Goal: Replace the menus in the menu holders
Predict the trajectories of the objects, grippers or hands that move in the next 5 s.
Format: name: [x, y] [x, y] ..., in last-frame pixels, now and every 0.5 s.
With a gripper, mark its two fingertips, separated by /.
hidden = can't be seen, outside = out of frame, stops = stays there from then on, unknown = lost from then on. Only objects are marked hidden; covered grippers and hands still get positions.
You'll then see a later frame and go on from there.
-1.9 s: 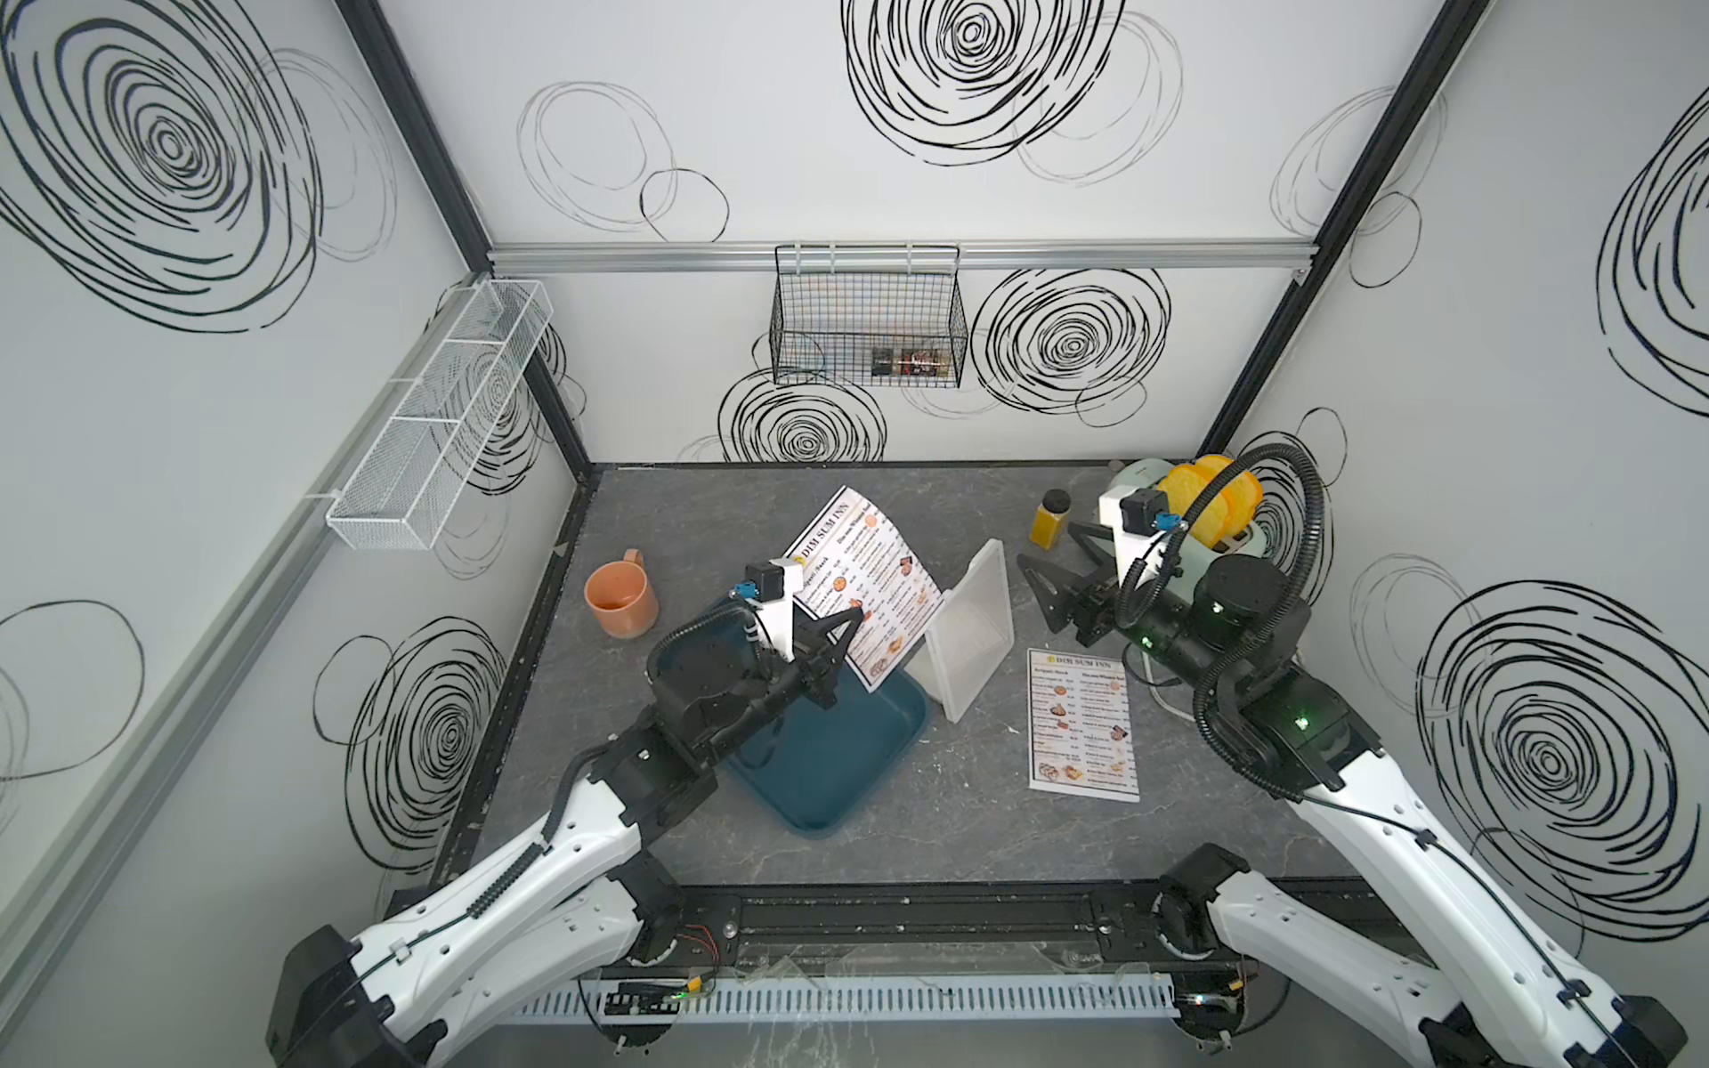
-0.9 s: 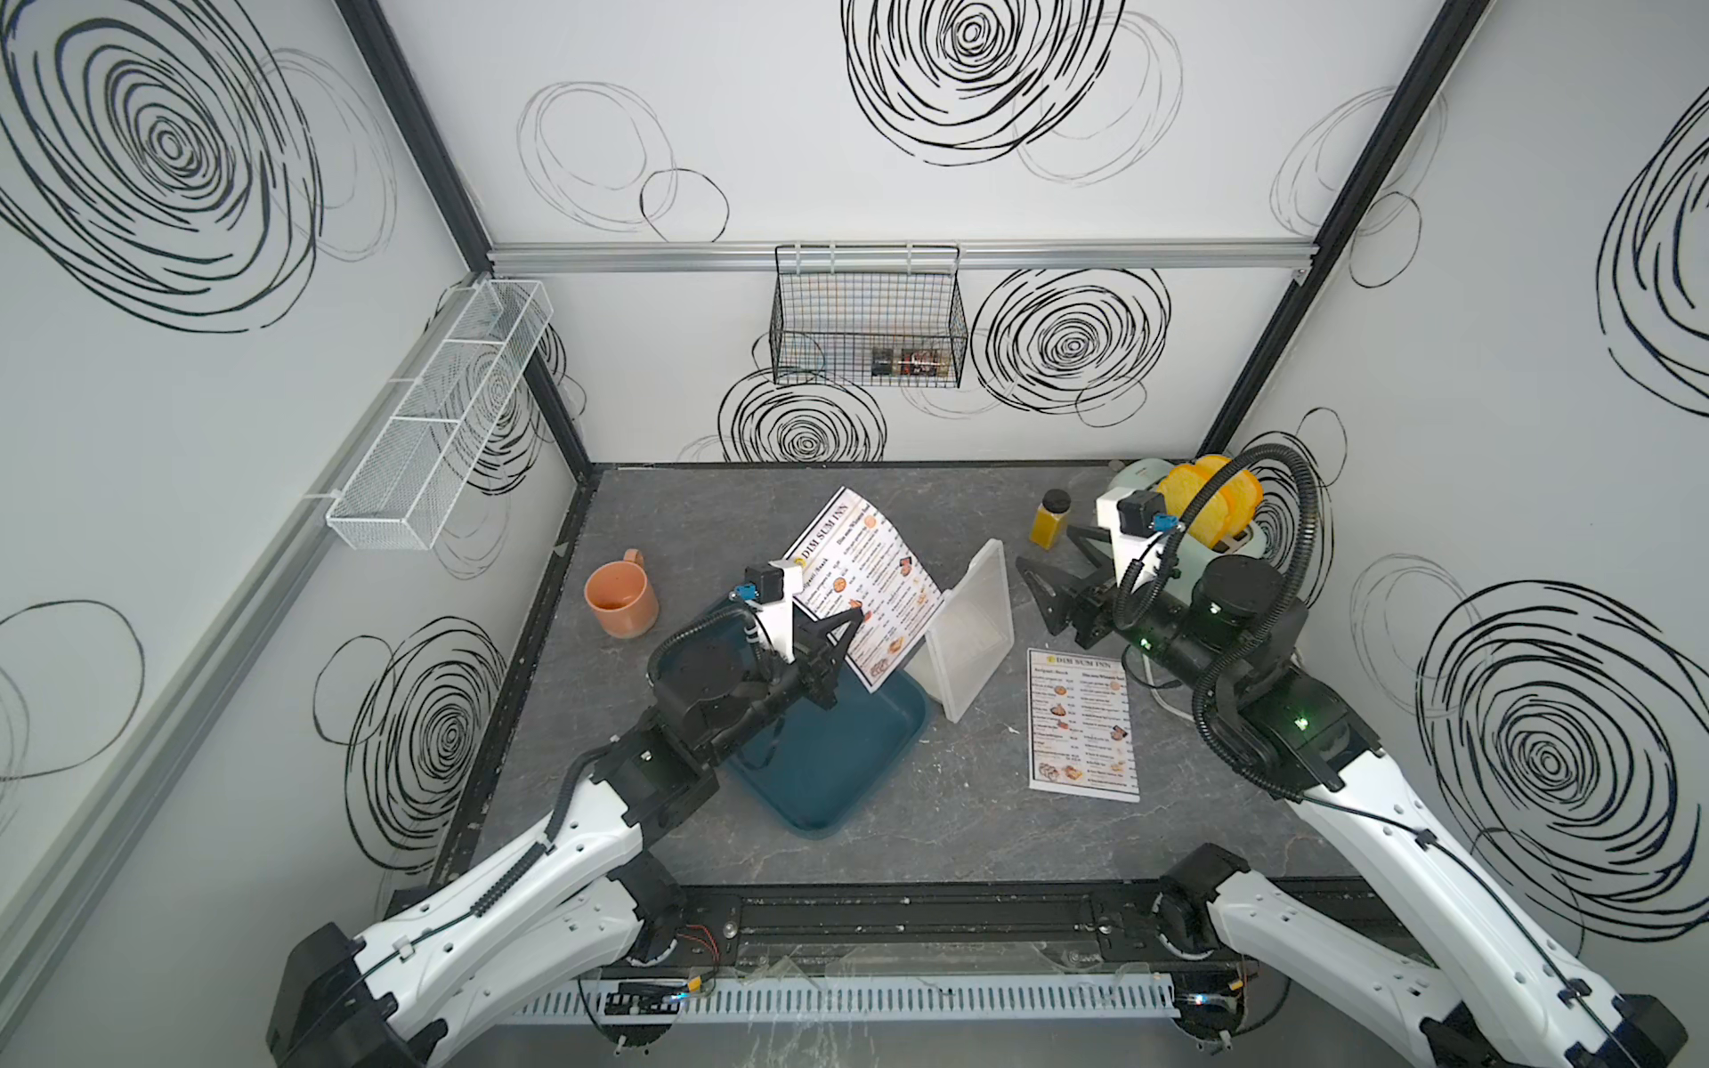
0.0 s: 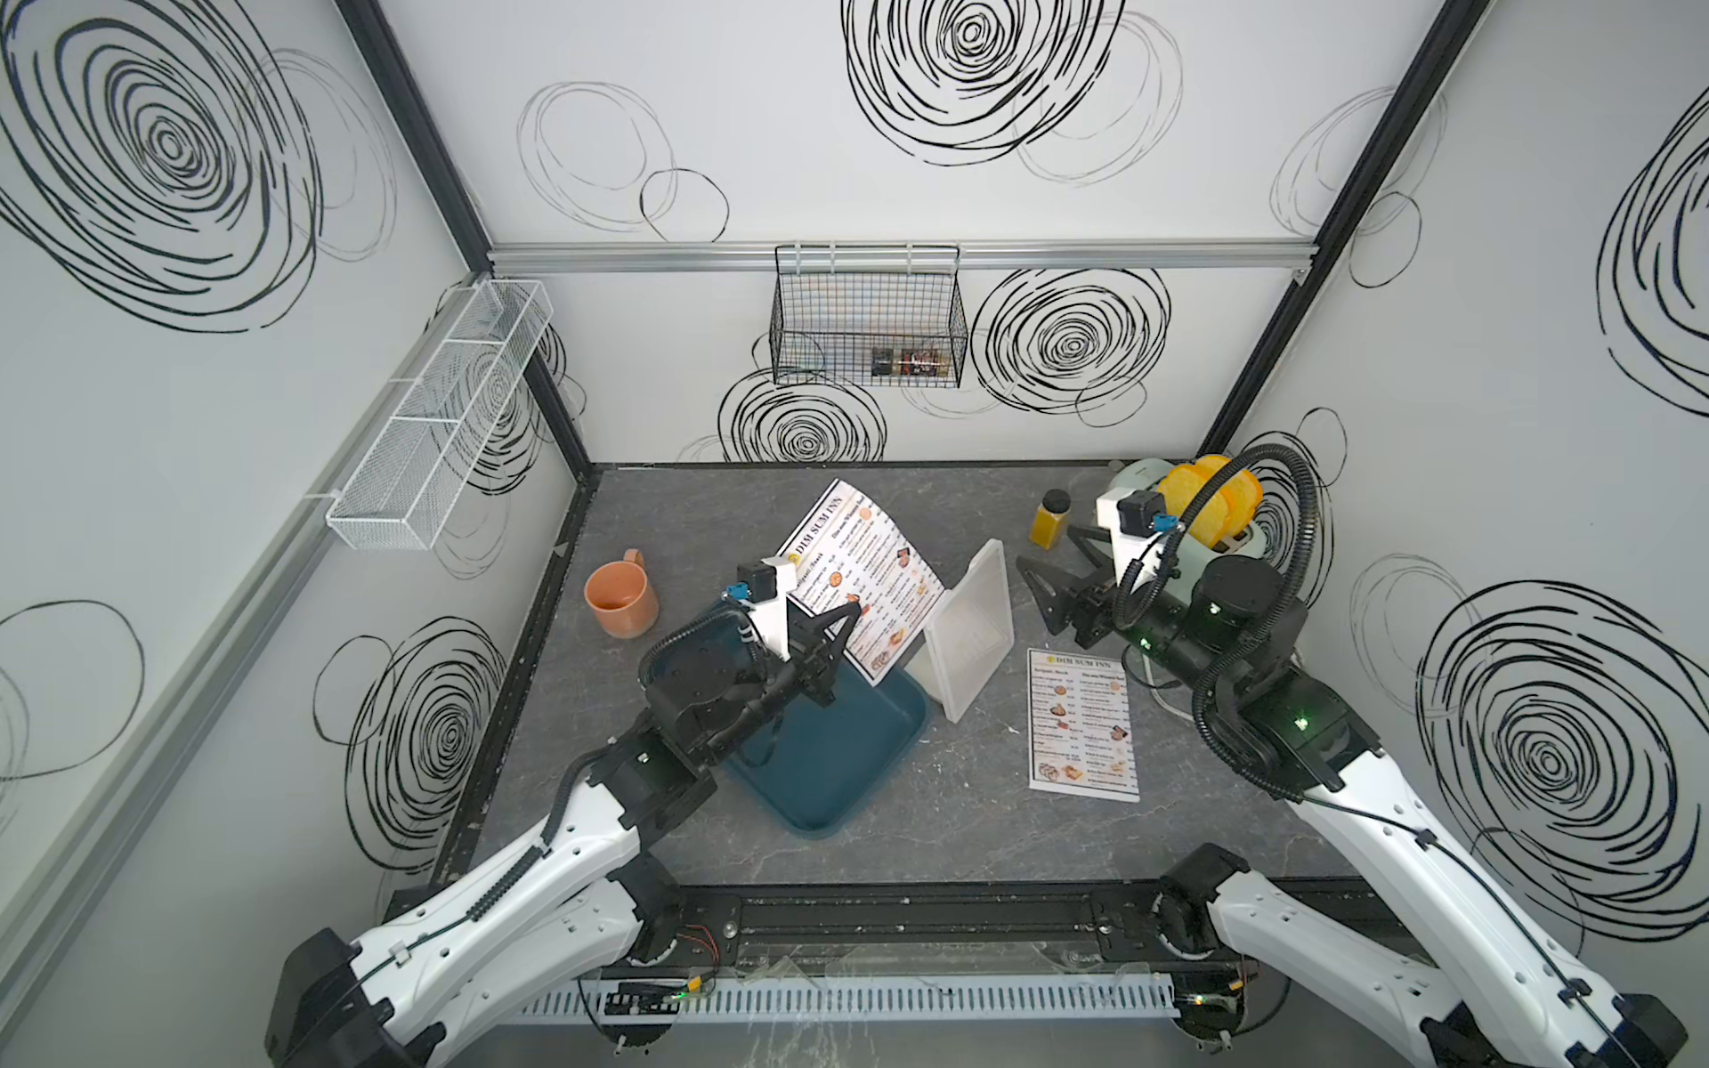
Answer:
Dim Sum Inn menu sheet: [854, 579] [860, 590] [871, 584] [885, 575] [904, 549] [926, 528] [943, 518] [950, 533] [952, 551] [958, 578] [963, 604]
robot's left gripper: [857, 608]/[857, 608] [860, 616]/[860, 616] [868, 606]/[868, 606] [879, 589]/[879, 589] [900, 560]/[900, 560] [926, 543]/[926, 543] [938, 538]/[938, 538] [947, 558]/[955, 563] [930, 529]/[945, 537] [955, 562]/[974, 573] [958, 542]/[960, 544]

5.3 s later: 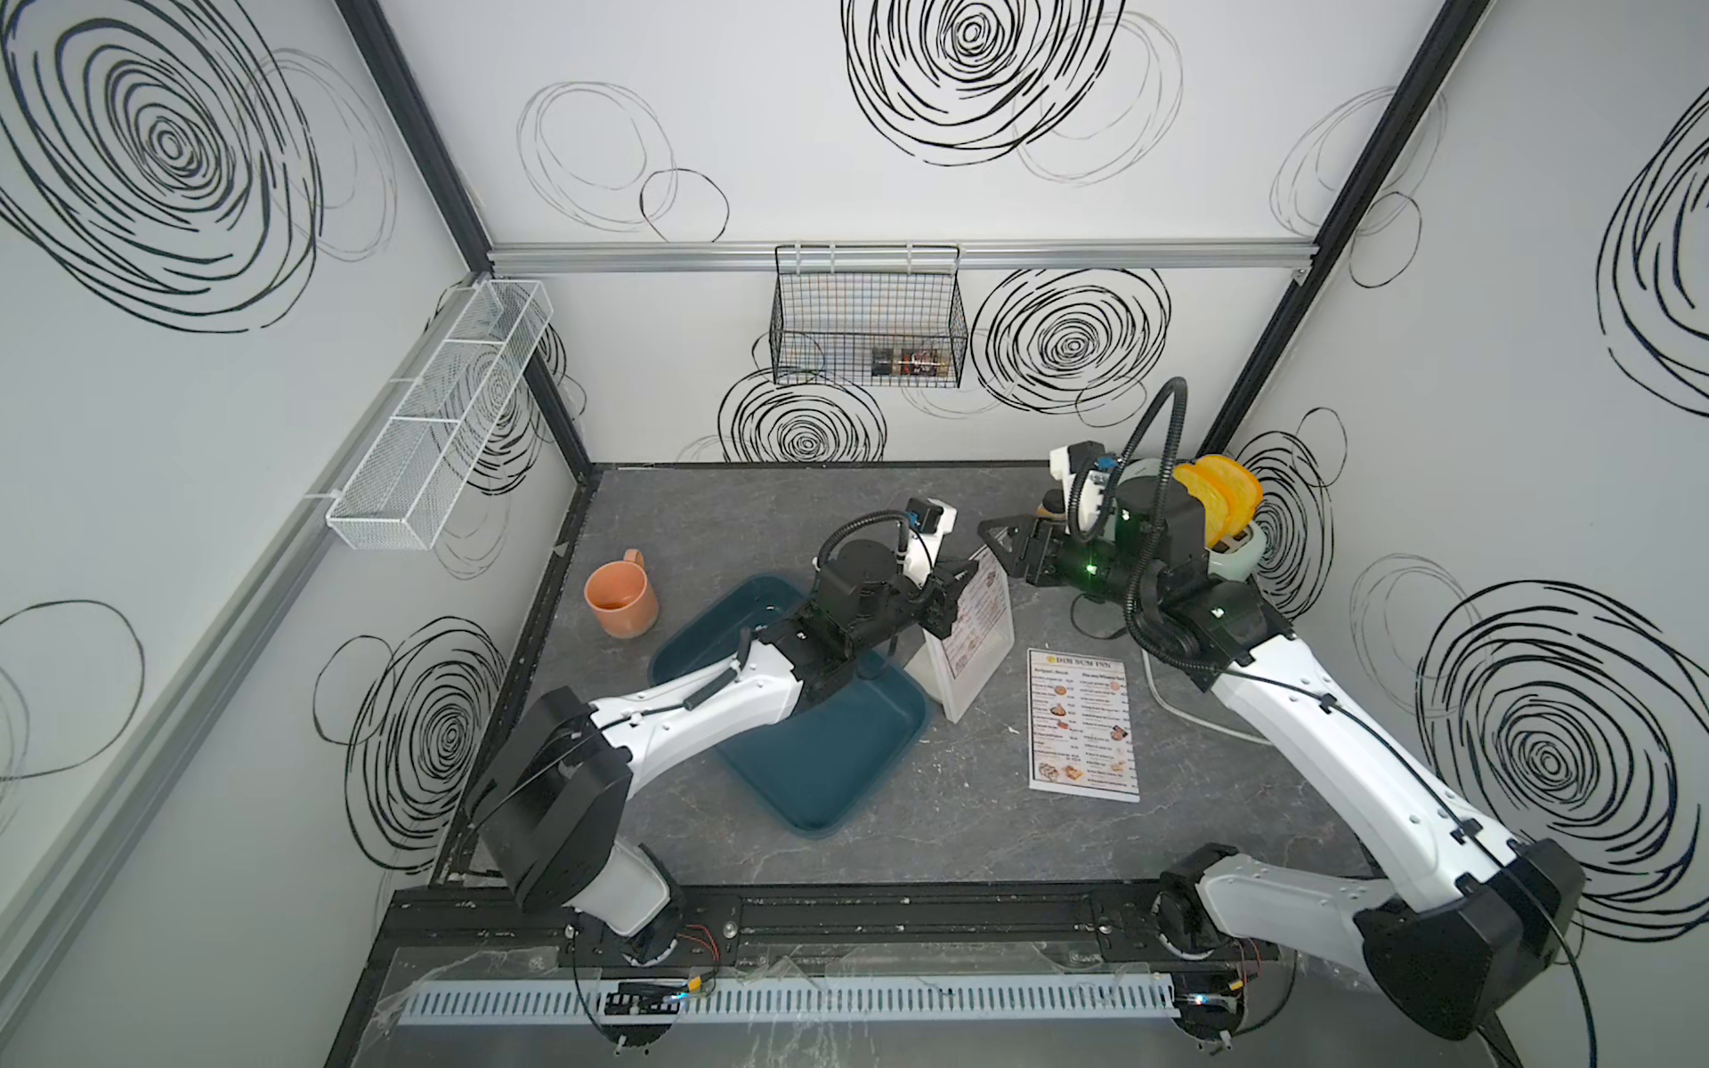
robot's left gripper: [973, 563]/[977, 565] [944, 548]/[974, 564] [894, 580]/[931, 598] [920, 583]/[942, 592] [929, 576]/[964, 596] [921, 598]/[956, 618] [897, 566]/[930, 581] [803, 576]/[872, 593] [614, 668]/[680, 645] [646, 626]/[709, 616] [658, 607]/[723, 601]
robot's right gripper: [979, 527]/[1007, 530] [948, 524]/[973, 530] [916, 510]/[937, 509] [932, 525]/[950, 523] [959, 559]/[976, 557] [960, 536]/[986, 536] [1079, 537]/[1108, 544] [1137, 603]/[1173, 618] [1135, 609]/[1176, 619] [1099, 601]/[1138, 600] [1097, 611]/[1144, 610]

